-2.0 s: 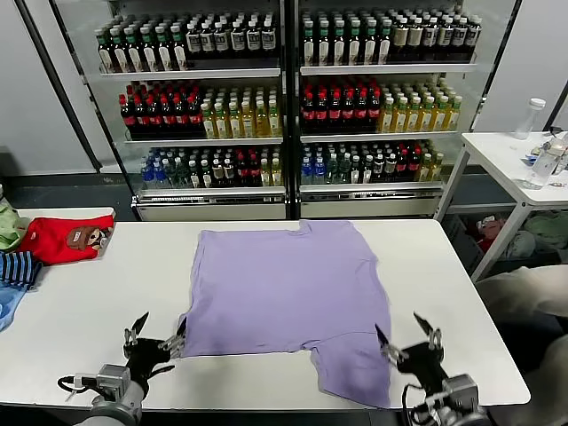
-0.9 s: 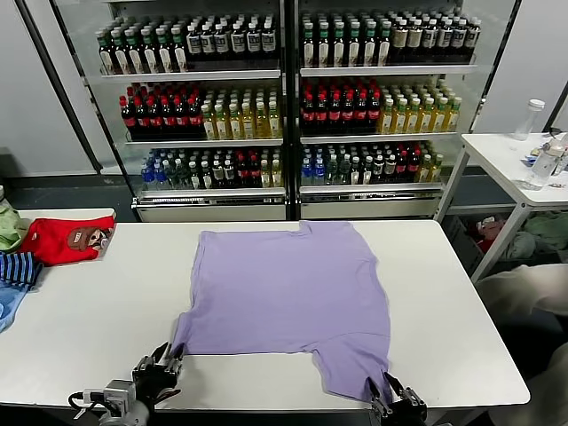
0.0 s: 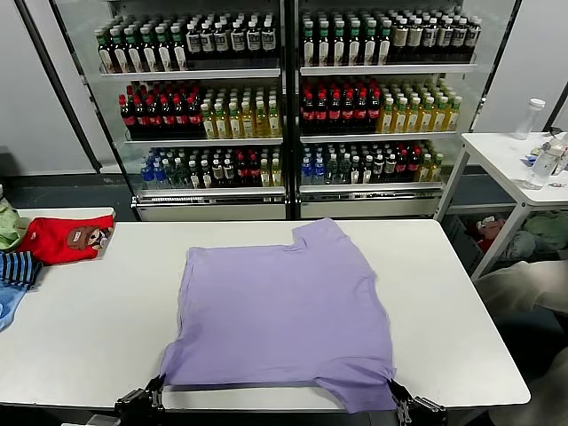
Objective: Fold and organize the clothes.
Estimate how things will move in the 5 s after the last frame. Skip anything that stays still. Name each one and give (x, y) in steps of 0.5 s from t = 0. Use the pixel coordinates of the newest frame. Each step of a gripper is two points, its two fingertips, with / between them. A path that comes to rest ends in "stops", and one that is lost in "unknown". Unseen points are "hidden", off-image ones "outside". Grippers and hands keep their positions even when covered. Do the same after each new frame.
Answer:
purple T-shirt: (286, 316) (285, 300) (282, 288) (283, 288) (283, 288) (282, 288) (281, 290) (282, 307) (283, 317) stops
robot's left gripper: (162, 373)/(164, 373) (172, 327)/(174, 327) (179, 302)/(181, 302) (177, 302)/(186, 303) (163, 318)/(194, 320) (165, 328)/(190, 329) (180, 328)/(184, 328) (176, 343)/(179, 343) (155, 343)/(171, 345) (150, 295)/(185, 300) (151, 271)/(183, 276)
robot's right gripper: (395, 372)/(392, 373) (381, 328)/(379, 328) (375, 307)/(372, 307) (380, 300)/(366, 303) (406, 324)/(373, 329) (390, 338)/(372, 341) (383, 335)/(380, 336) (397, 355)/(395, 355) (410, 339)/(392, 342) (389, 268)/(356, 271) (361, 232)/(332, 232)

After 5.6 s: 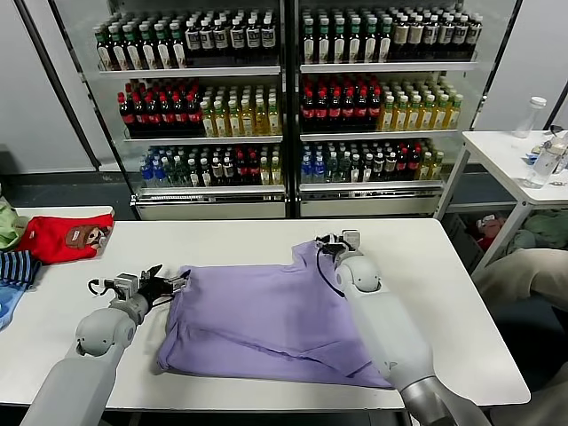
purple T-shirt: (281, 319) (281, 319) (277, 319) (272, 319) (272, 328) (272, 334) (271, 335) (271, 335) (269, 335) (264, 335) (215, 331)
robot's left gripper: (159, 266)/(188, 271) (165, 268)/(184, 271) (174, 272)/(177, 272) (171, 270)/(172, 271) (163, 285)/(165, 285) (163, 300)/(164, 301) (156, 316)/(158, 316) (147, 310)/(170, 315) (150, 326)/(182, 326) (162, 326)/(174, 325) (110, 311)/(113, 311)
robot's right gripper: (346, 236)/(319, 236) (341, 237)/(323, 237) (333, 237)/(331, 237) (351, 240)/(349, 240) (357, 267)/(355, 268) (360, 287)/(357, 287) (363, 301)/(357, 301) (387, 308)/(361, 310) (389, 316)/(354, 319) stops

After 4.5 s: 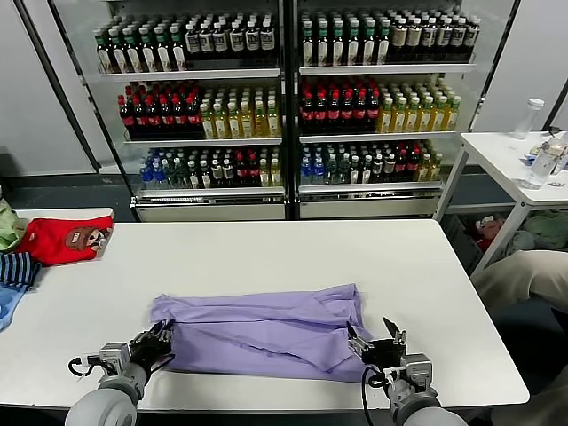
purple T-shirt: (264, 335) (215, 331) (194, 329) (217, 330) (227, 331) (227, 331) (227, 331) (199, 328) (151, 322) (122, 319) (170, 324)
robot's left gripper: (162, 326)/(174, 325) (110, 311)/(113, 311) (120, 292)/(123, 292) (224, 301)/(227, 301) (241, 289)/(261, 293) (158, 311)/(195, 313) (163, 323)/(191, 321) (174, 326)/(182, 326) (98, 293)/(101, 293) (101, 277)/(104, 277) (233, 284)/(241, 285)

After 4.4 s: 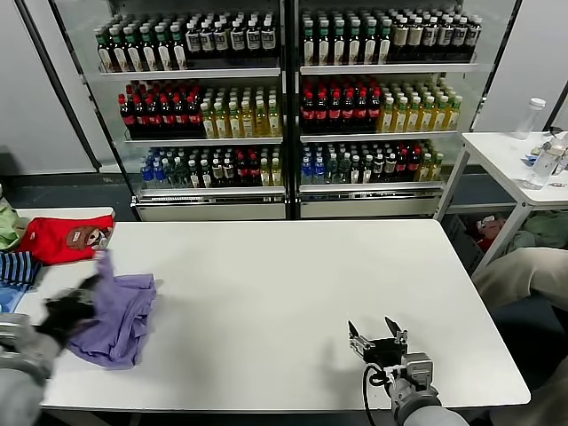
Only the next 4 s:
purple T-shirt: (113, 318) (160, 323) (208, 328) (227, 330) (227, 330) (258, 320) (296, 310) stops
robot's left gripper: (71, 276)/(73, 276) (221, 291)/(225, 291) (193, 257)/(220, 260) (116, 254)/(159, 259) (109, 257)/(152, 262) (102, 262)/(146, 267) (115, 263)/(157, 269) (123, 259)/(164, 265) (126, 255)/(168, 261)
robot's right gripper: (387, 319)/(351, 322) (388, 321)/(352, 324) (383, 311)/(348, 316) (315, 312)/(282, 317) (287, 325)/(266, 327) (293, 303)/(290, 303) (351, 282)/(340, 283) (391, 265)/(360, 269) (418, 251)/(382, 257)

